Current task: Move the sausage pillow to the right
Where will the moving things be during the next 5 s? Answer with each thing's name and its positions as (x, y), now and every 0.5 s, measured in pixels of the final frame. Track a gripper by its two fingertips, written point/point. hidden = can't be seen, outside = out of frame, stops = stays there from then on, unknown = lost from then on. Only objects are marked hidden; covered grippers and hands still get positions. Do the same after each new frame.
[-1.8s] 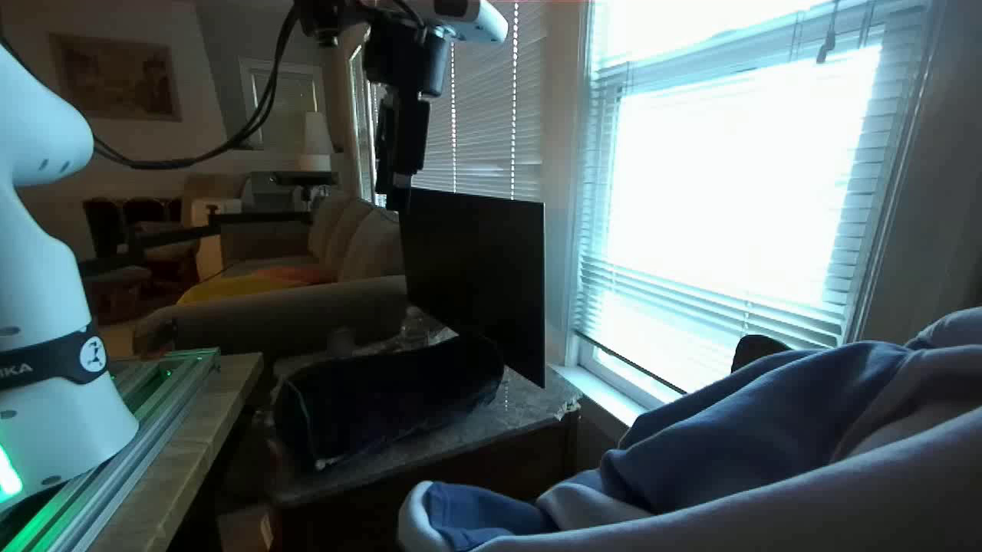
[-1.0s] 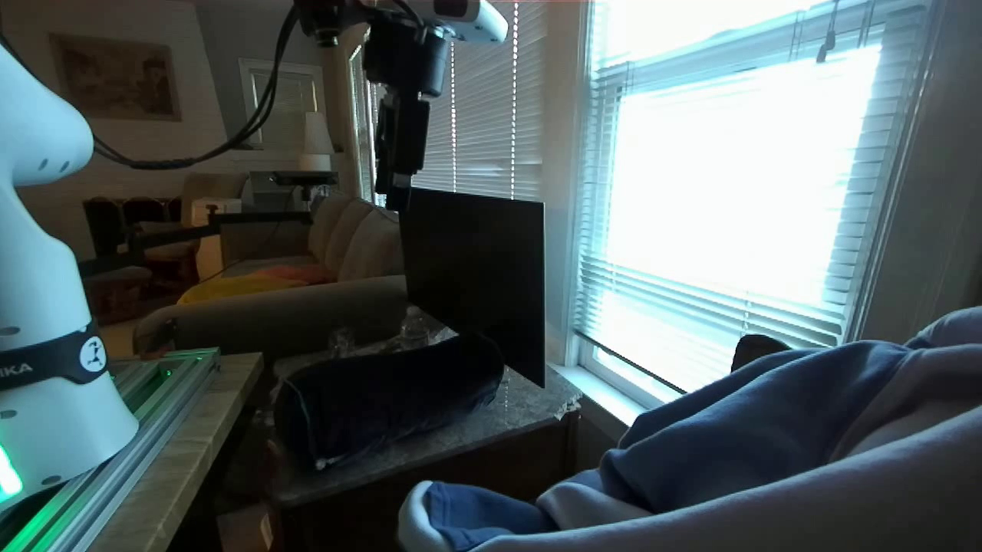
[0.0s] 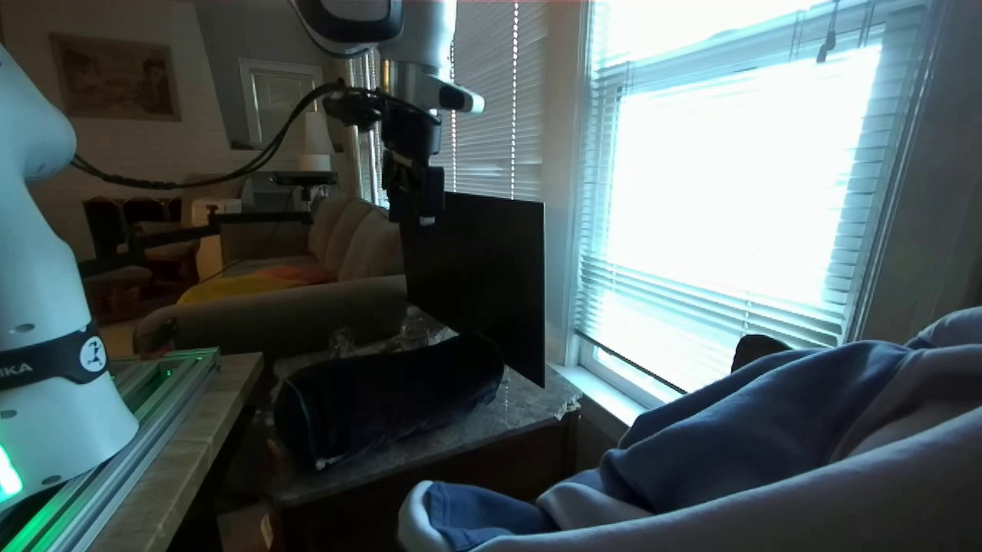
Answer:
dark blue sausage pillow: (388, 397) (388, 397) (388, 397) (388, 397) (388, 397) (388, 397) (388, 397) (384, 393) (372, 383) (360, 371) (358, 354)
gripper: (422, 239)/(398, 223) (420, 280)/(389, 262) (419, 321)/(391, 301) (427, 347)/(405, 329) (431, 364)/(410, 347) (431, 372)/(411, 355) (427, 371)/(415, 361) (416, 364)/(413, 362) (397, 363)/(395, 360) (387, 341)/(385, 339) (388, 319)/(386, 316)

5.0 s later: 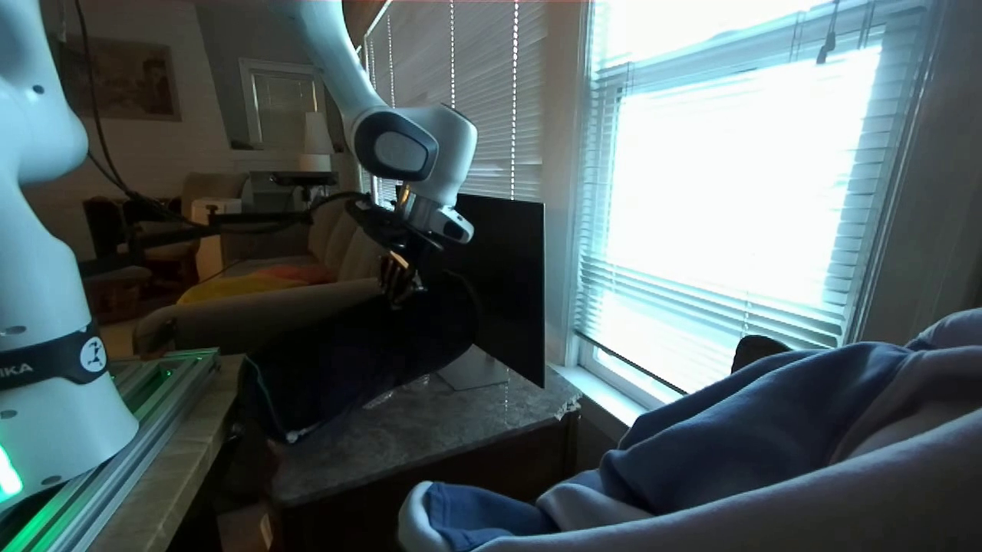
dark blue sausage pillow: (358, 354) (340, 336) (347, 313) (368, 283) (419, 233) (503, 222) (621, 239) (683, 253) (689, 262) (721, 289) (759, 341)
blue and white garment: (759, 468) (759, 468) (759, 468) (759, 468) (759, 468) (759, 468) (759, 468) (759, 468) (759, 469) (758, 479) (732, 496)
gripper: (388, 319)/(386, 316) (374, 297)/(372, 294) (370, 267)/(368, 264) (394, 239)/(392, 236) (437, 180)/(435, 179) (494, 171)/(494, 168) (579, 202)/(580, 200) (601, 212)/(604, 210) (599, 216)/(602, 214) (612, 237)/(616, 235) (677, 256)/(683, 253)

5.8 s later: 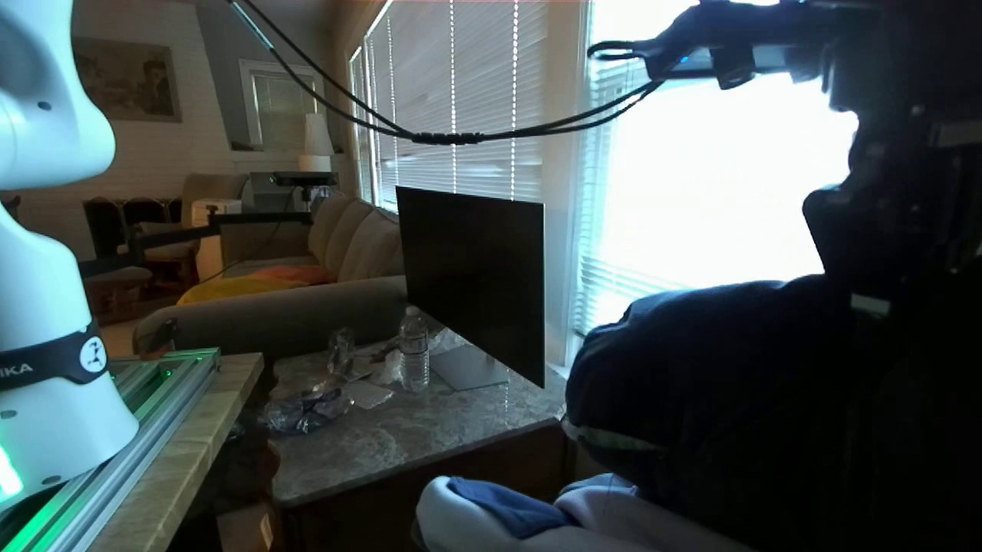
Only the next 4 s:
dark blue sausage pillow: (821, 425) (796, 475) (767, 495) (727, 508) (701, 511) (683, 509) (665, 507) stops
blue and white garment: (690, 521) (659, 534) (644, 537) (627, 539) (614, 540) (604, 540) stops
gripper: (881, 357)/(891, 352) (937, 480)/(951, 475) outside outside outside outside outside outside/(908, 261) outside/(653, 145)

